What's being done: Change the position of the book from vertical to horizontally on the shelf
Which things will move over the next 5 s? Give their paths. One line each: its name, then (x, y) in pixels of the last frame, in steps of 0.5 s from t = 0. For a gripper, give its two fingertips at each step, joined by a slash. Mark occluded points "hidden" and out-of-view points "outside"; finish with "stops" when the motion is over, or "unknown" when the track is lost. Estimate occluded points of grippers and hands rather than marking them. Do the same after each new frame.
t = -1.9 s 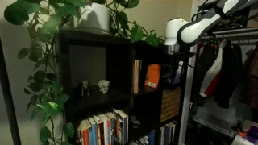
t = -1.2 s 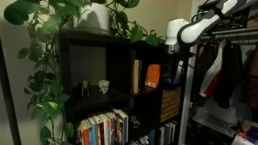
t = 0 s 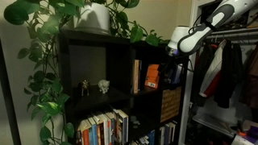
black robot gripper: (158, 79)/(165, 80) (159, 79)/(165, 80) (157, 77)/(163, 79) (156, 79)/(162, 80) (155, 80)/(161, 82) (153, 82)/(160, 83) (153, 82)/(160, 83) (153, 82)/(160, 83) (155, 81)/(159, 82) (157, 82)/(159, 83) (158, 83)/(159, 83)

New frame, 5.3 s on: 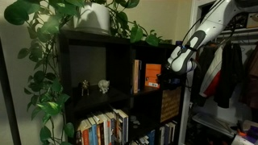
orange book: (153, 75) (153, 75) (149, 77) (147, 80) (147, 84) (146, 86) (146, 86) (146, 86) (147, 86) (148, 86) (149, 87)
black robot gripper: (158, 83)/(159, 83) (155, 81)/(160, 81) (147, 75)/(153, 76) (143, 73)/(151, 74) (144, 73)/(151, 74) (144, 74)/(152, 76) (142, 78)/(149, 79) (140, 81)/(146, 82) (141, 82)/(145, 83) (143, 83)/(147, 84) (146, 83)/(150, 84)

